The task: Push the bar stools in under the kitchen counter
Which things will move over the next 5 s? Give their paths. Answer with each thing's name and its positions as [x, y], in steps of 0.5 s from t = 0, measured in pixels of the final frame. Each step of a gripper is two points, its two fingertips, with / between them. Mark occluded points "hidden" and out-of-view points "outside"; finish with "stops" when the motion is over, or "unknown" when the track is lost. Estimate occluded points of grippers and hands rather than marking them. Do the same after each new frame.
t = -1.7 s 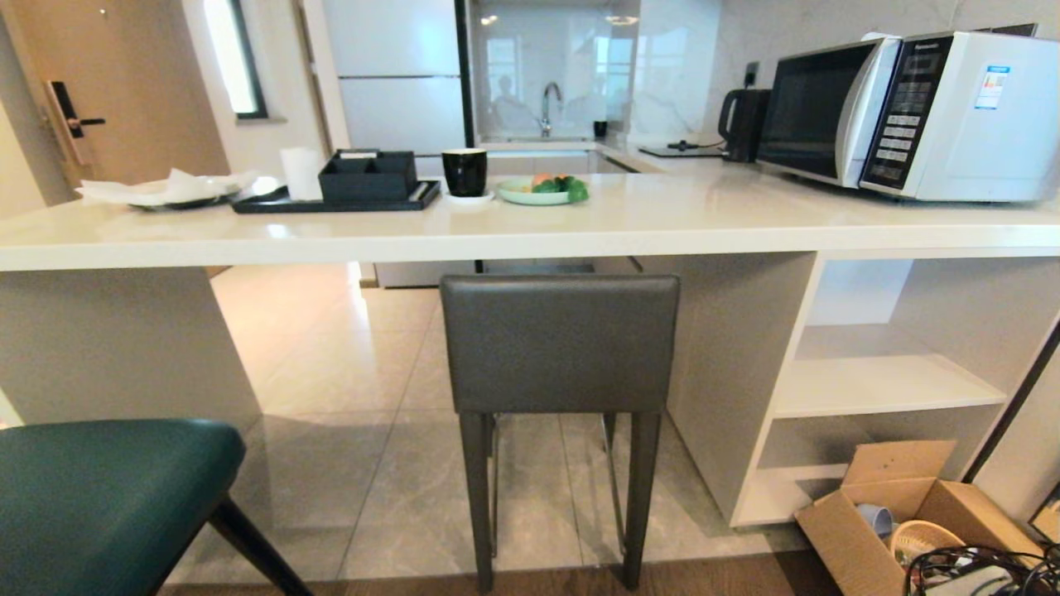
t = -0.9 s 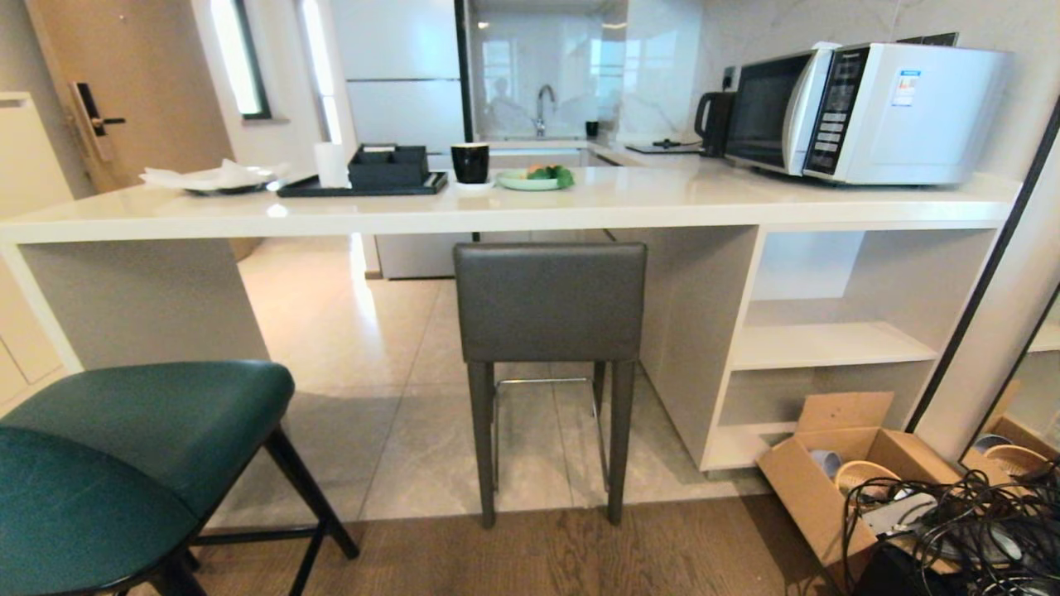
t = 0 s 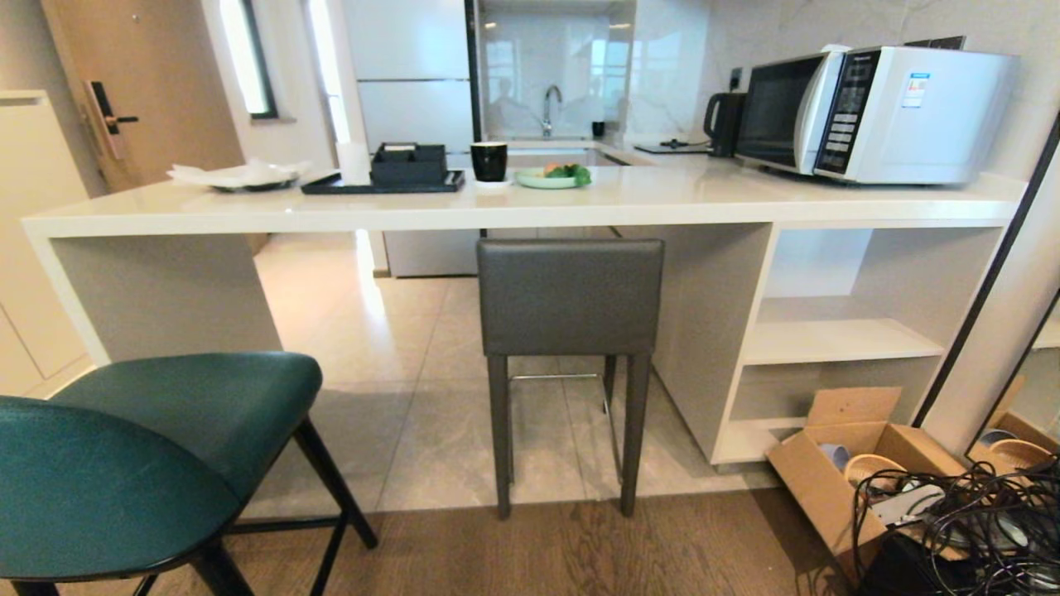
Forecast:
teal padded bar stool: [146, 477] [171, 475] [195, 474] [209, 466] [222, 460] [237, 460] [286, 460] [360, 459] [434, 457] [472, 456] [505, 455]

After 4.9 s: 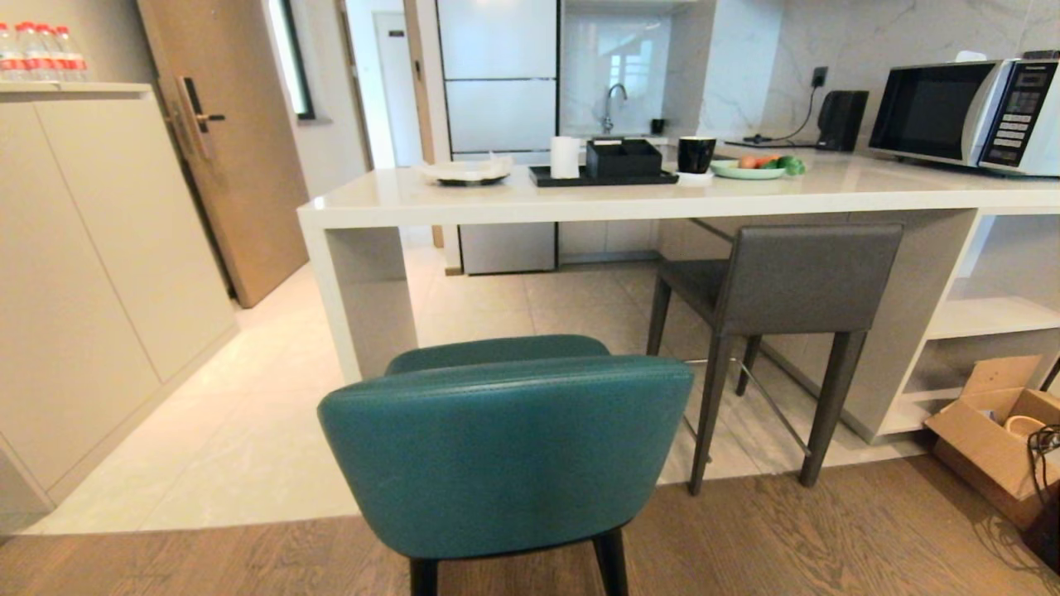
robot's left gripper: outside outside outside outside [141, 391]/[144, 391] [263, 369]/[266, 369] [307, 407]/[309, 407] [364, 420]/[365, 420] [376, 399]/[378, 400] stops
robot's right gripper: outside outside outside outside [987, 381]/[989, 381] [805, 309]/[807, 309] [709, 344]/[710, 344] [661, 358]/[662, 358] [650, 362]/[651, 361] [643, 354]/[644, 354] [647, 343]/[648, 343]

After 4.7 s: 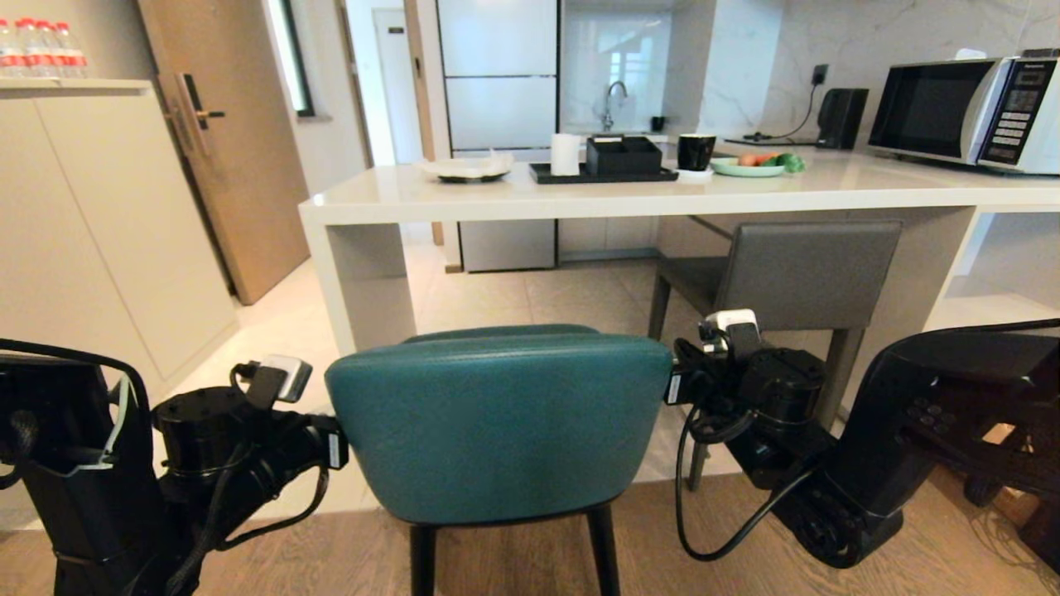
teal padded bar stool: [503, 439] [502, 435] [500, 430] [498, 428] [498, 434] [508, 436] [510, 426] [513, 422] [527, 425] [538, 415] [533, 414]
robot's left gripper: [379, 399]/[381, 399] [384, 399]/[386, 399] [384, 399]/[386, 399] [379, 408]/[381, 409] [390, 416]/[392, 416] [396, 412]/[398, 413] [404, 401]/[406, 401] [400, 410]/[402, 410] [417, 397]/[419, 397] [425, 354]/[427, 355] [422, 359]/[424, 360]
robot's right gripper: [647, 346]/[648, 345] [647, 339]/[648, 339] [646, 330]/[647, 329] [648, 331]/[649, 330] [652, 330]/[653, 330] [651, 333]/[652, 332] [647, 316]/[648, 316] [639, 300]/[641, 300] [664, 321]/[666, 320] stops

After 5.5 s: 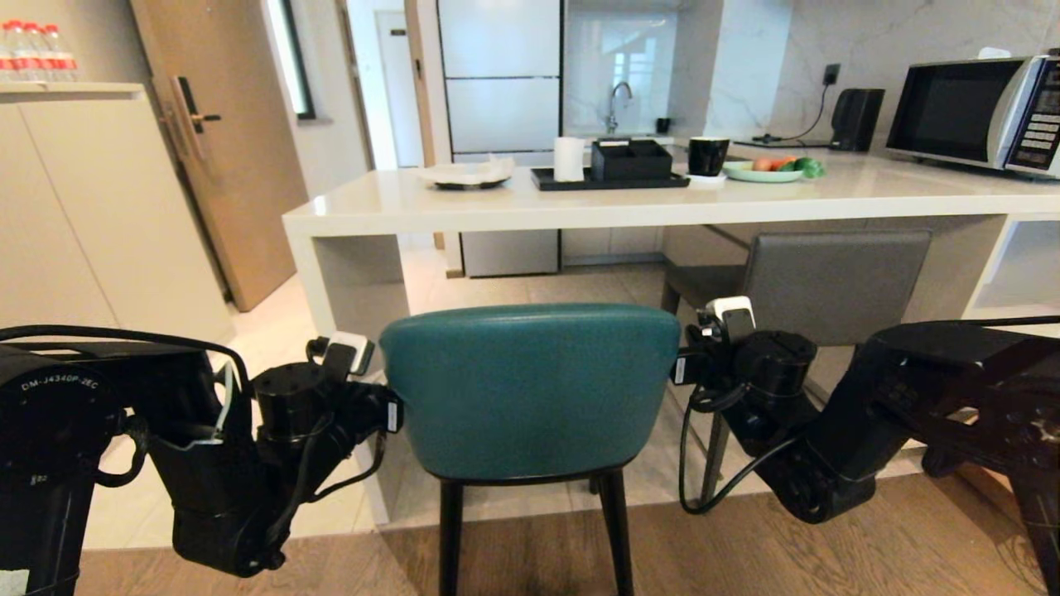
teal padded bar stool: [532, 416] [530, 412] [526, 411] [524, 409] [520, 410] [514, 414] stops
robot's left gripper: [421, 363]/[423, 364] [422, 361]/[424, 361] [418, 359]/[420, 359] [416, 355]/[418, 355] [414, 352]/[416, 353] [370, 349]/[372, 349] [325, 355]/[328, 356] [257, 349]/[260, 350] [146, 375]/[149, 376] [10, 559]/[14, 561] outside
robot's right gripper: [661, 325]/[662, 324] [660, 322]/[662, 322] [658, 316]/[659, 316] [657, 313]/[659, 313] [655, 310]/[656, 310] [672, 302]/[673, 302] [712, 299]/[713, 299] [793, 296]/[795, 296] [1003, 315]/[1005, 315] outside outside

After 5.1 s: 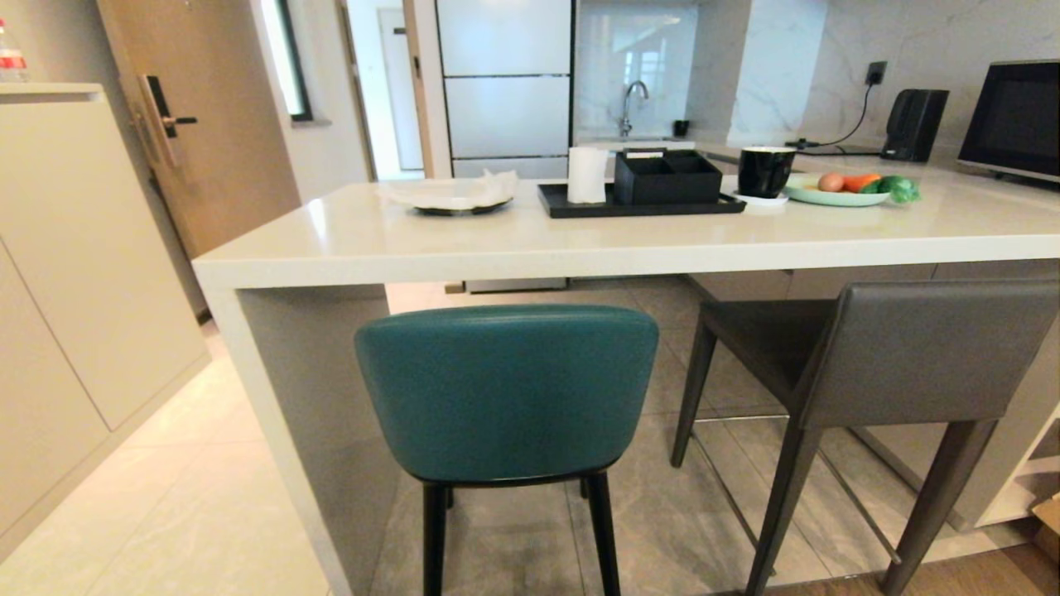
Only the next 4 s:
teal padded bar stool: [510, 417] [510, 417] [510, 417] [510, 417] [510, 417] [465, 419] [415, 421] [363, 414] [344, 399]

